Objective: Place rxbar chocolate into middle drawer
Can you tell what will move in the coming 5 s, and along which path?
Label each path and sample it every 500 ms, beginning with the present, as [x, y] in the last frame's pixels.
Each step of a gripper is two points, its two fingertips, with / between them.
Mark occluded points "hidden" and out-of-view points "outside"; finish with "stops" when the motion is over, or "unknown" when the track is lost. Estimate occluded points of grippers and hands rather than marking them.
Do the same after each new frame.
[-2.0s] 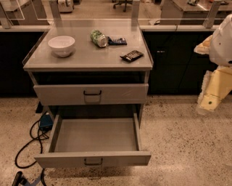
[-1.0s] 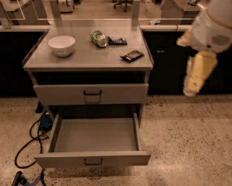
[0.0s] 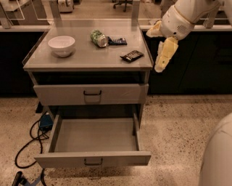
yellow-fingered robot gripper: [158, 70]/[147, 34] [153, 71]/[146, 35] [149, 66]/[149, 33] [145, 61]/[151, 30] [138, 61]/[146, 31] [132, 53]/[141, 33] [129, 50]/[140, 34] [116, 51]/[133, 32] [111, 51]/[132, 32] [115, 50]/[135, 31] [122, 48]/[140, 29]

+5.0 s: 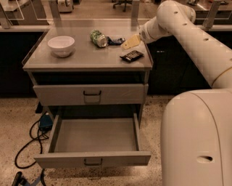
yellow-fingered robot gripper: [122, 48]/[140, 29] [122, 53]/[141, 35] [122, 60]/[142, 44] [120, 59]/[140, 42] [119, 56]/[139, 40] [119, 57]/[139, 41] [118, 58]/[138, 43] [119, 58]/[135, 45] [121, 56]/[130, 49] [123, 55]/[128, 51] [123, 54]/[127, 51]

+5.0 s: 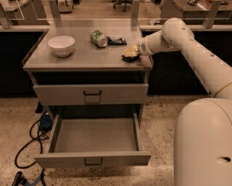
yellow-fingered robot gripper: [123, 54]/[127, 51] [131, 50]/[134, 47] [131, 46]/[134, 43] [130, 47]/[134, 43] [127, 52]/[139, 39] [121, 60]/[147, 34] [119, 62]/[149, 33] [119, 65]/[147, 37] [119, 65]/[143, 39] [122, 63]/[145, 38] [119, 61]/[142, 39]

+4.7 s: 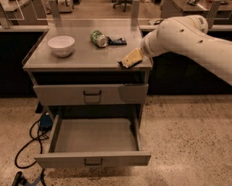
yellow-fingered robot gripper: [123, 63]/[145, 38] [117, 60]/[140, 39] [115, 62]/[138, 43] [113, 66]/[137, 46] [112, 69]/[137, 50] [111, 69]/[136, 50] [113, 68]/[137, 50] [115, 68]/[137, 52] [114, 70]/[134, 54] [116, 68]/[129, 57] [118, 67]/[125, 59]

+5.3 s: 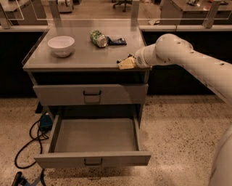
black rxbar chocolate bar: [128, 61] [125, 58] [119, 53] [111, 59] [112, 62] [108, 83] [108, 98] [109, 99] [114, 111] [118, 121] [117, 120]
yellow-fingered robot gripper: [119, 66]/[125, 59] [116, 64]/[122, 56] [109, 58]/[116, 52] [102, 64]/[108, 57] [103, 67]/[109, 60] [99, 88]/[105, 81] [99, 102]/[105, 97] [100, 103]/[105, 98] [106, 114]/[113, 109] [111, 124]/[119, 119] [110, 124]/[119, 118]

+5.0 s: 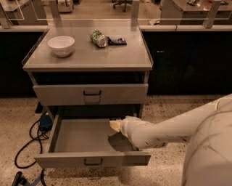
black rxbar chocolate bar: [117, 120] [113, 121] [108, 122] [105, 123] [101, 124] [104, 123] [111, 121] [109, 118] [105, 112] [108, 113] [110, 114]
yellow-fingered robot gripper: [110, 124]/[119, 118] [105, 124]/[119, 117] [101, 125]/[117, 117] [97, 126]/[113, 119] [94, 127]/[110, 120] [97, 126]/[112, 119] [104, 122]/[117, 118] [102, 119]/[115, 116] [99, 113]/[111, 109] [103, 114]/[115, 110] [104, 116]/[116, 112]

